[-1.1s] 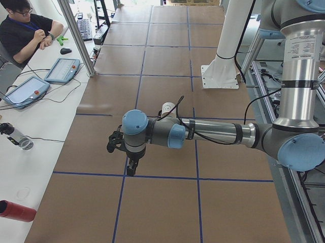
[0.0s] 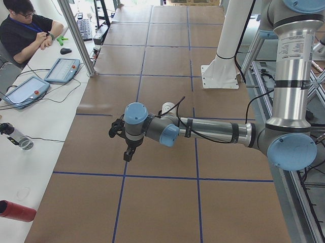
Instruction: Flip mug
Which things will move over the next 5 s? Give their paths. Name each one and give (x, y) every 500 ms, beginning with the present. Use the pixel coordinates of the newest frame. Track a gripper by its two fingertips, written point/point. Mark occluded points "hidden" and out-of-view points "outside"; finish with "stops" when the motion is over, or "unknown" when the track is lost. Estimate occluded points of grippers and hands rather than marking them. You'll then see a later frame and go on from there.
white mug with black handle: (168, 111) (168, 111) (168, 111) (168, 111) (168, 111) (164, 99) (159, 87) (154, 75) (149, 66) (151, 62) (157, 67)
robot gripper: (126, 161)/(128, 159) (147, 148)/(149, 146) (166, 135)/(167, 132) (169, 126)/(169, 122) (168, 118)/(169, 113) (164, 105)/(164, 100) (159, 91)/(159, 87) (155, 78)/(155, 74) (148, 63)/(149, 61) (148, 58)/(150, 56) (155, 62)/(156, 60)

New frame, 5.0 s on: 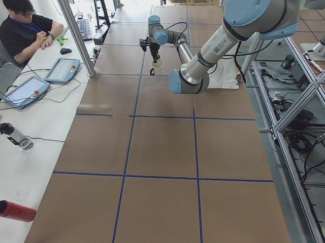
robot gripper: (155, 63)/(156, 61) (158, 65)/(160, 63) (159, 66)/(160, 64) (157, 65)/(159, 62) (156, 63)/(158, 60) (149, 74)/(151, 71) (138, 93)/(140, 90) (135, 124)/(136, 121) (133, 159)/(136, 156) (133, 183)/(135, 180) (132, 181)/(134, 178)

